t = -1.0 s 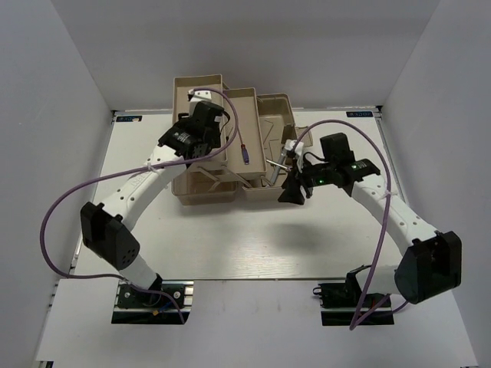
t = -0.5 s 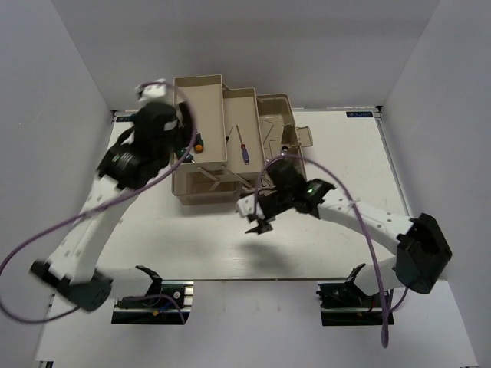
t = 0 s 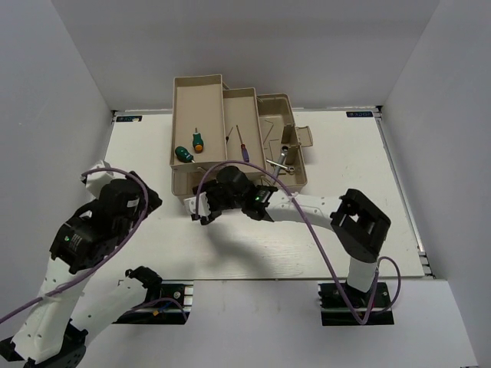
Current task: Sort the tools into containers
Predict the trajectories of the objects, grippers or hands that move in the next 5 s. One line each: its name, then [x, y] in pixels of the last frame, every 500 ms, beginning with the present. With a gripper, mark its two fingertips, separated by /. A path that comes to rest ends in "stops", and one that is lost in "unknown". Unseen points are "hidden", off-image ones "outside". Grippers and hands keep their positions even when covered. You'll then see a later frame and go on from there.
beige toolbox with translucent lid: [236, 143] [236, 143] [237, 142] [244, 139] [260, 131] [264, 136] [266, 136] [265, 138] [265, 141] [263, 143] [268, 141]
stubby green and orange screwdriver: [198, 141] [198, 141] [199, 142] [212, 135] [254, 114] [275, 114] [283, 110] [280, 115] [278, 124] [280, 129] [289, 128]
stubby green screwdriver: [185, 155] [185, 155] [186, 156] [200, 148] [240, 121] [265, 122] [274, 119] [272, 125] [275, 139] [278, 143] [284, 143]
blue and red screwdriver: [242, 146] [242, 146] [244, 146] [252, 142] [279, 134] [292, 138] hidden hidden hidden hidden hidden
robot's left gripper: [131, 210]/[154, 193] [143, 232]/[164, 214] [160, 241]/[178, 222] [181, 239]/[197, 224] [197, 219]/[199, 218] [194, 189]/[200, 183] [201, 179]/[207, 173] [207, 169]/[213, 163] [211, 166]/[217, 160] [212, 166]/[218, 159] [212, 150]/[218, 144]
robot's right gripper: [197, 209]/[193, 191] [192, 203]/[189, 190] [194, 198]/[194, 197] [199, 184]/[199, 184] [212, 163]/[213, 163] [219, 170]/[219, 169] [222, 166]/[222, 165] [222, 177]/[222, 176] [240, 205]/[237, 185] [254, 201]/[252, 178] [271, 151]/[271, 151]

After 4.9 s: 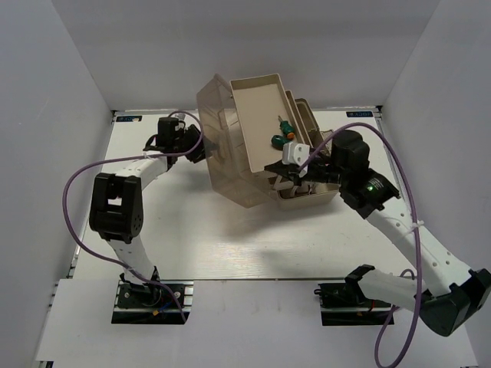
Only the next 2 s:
beige toolbox with translucent lid: [265, 143] [278, 137] [289, 134] [301, 140] [306, 143]
stubby green and orange screwdriver: [287, 128] [296, 128] [309, 133] [316, 138] [318, 140]
stubby green screwdriver: [282, 143] [293, 143] [304, 146] [313, 151] [316, 153]
robot's left gripper: [212, 153]/[218, 147] [220, 123]/[225, 117] [244, 111]/[248, 106] [248, 107]/[251, 102] [222, 125]/[232, 121]
robot's right gripper: [263, 167]/[263, 167] [335, 118]/[335, 118] [353, 148]/[353, 148] [349, 160]/[352, 160] [344, 161]/[363, 160]

